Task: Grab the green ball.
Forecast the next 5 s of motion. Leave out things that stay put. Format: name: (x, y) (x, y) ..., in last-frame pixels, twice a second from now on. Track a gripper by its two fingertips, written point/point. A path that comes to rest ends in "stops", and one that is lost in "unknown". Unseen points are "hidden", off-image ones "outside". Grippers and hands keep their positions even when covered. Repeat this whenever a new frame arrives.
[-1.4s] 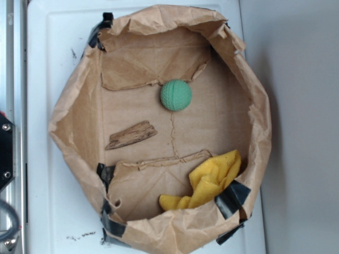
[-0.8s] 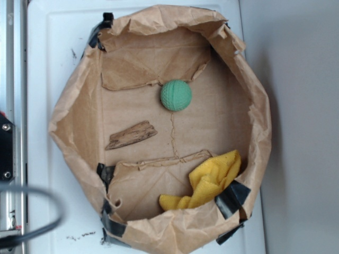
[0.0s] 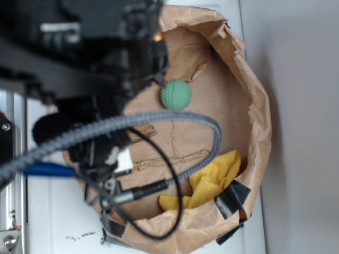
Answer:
black robot gripper: (125, 161)/(123, 79) (155, 146)/(155, 73) (171, 131)/(173, 68) (167, 121)/(167, 67) (169, 123)/(162, 72) (168, 124)/(159, 75) (166, 126)/(157, 77) (165, 127)/(157, 78) (192, 116)/(182, 69) (213, 108)/(203, 60) (186, 119)/(183, 65)

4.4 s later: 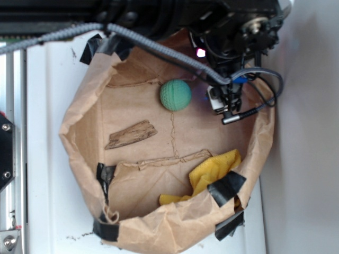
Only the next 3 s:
green ball: (176, 95) (176, 95) (176, 95) (176, 95) (175, 95) (174, 95) (135, 108)
black robot gripper: (218, 106)/(208, 59) (192, 116)/(187, 64) (192, 121)/(188, 66) (186, 121)/(186, 68) (182, 118)/(185, 71) (180, 112)/(182, 79) (138, 127)/(140, 90)

